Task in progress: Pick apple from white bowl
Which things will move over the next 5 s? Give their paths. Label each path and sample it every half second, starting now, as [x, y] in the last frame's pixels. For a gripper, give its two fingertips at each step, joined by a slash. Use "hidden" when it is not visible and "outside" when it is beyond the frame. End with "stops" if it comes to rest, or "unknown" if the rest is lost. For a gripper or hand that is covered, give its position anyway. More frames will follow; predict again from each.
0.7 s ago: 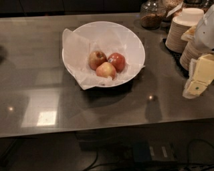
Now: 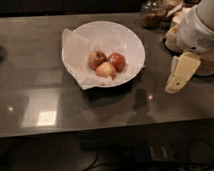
robot gripper: [170, 91]/[167, 35] [155, 85]/[152, 32] [140, 80]/[138, 29] [125, 75]/[125, 26] [113, 70]/[115, 26] [105, 68]/[108, 27] [99, 68]/[102, 31] [95, 67]/[99, 37] [93, 66]/[98, 43] [94, 69]/[99, 47] [93, 69]/[98, 48]

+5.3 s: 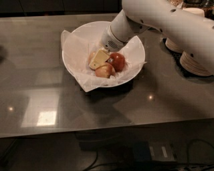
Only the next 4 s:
red-green apple: [97, 60] [97, 61] [97, 61] [97, 61] [97, 62] [96, 62] [96, 62] [96, 56] [95, 43]
robot gripper: [91, 67]/[96, 47] [90, 68]/[95, 49] [89, 68]/[95, 50] [90, 67]/[95, 51] [91, 67]/[95, 52] [90, 68]/[94, 53] [90, 68]/[95, 53] [91, 61]/[95, 45] [91, 49]/[95, 33]

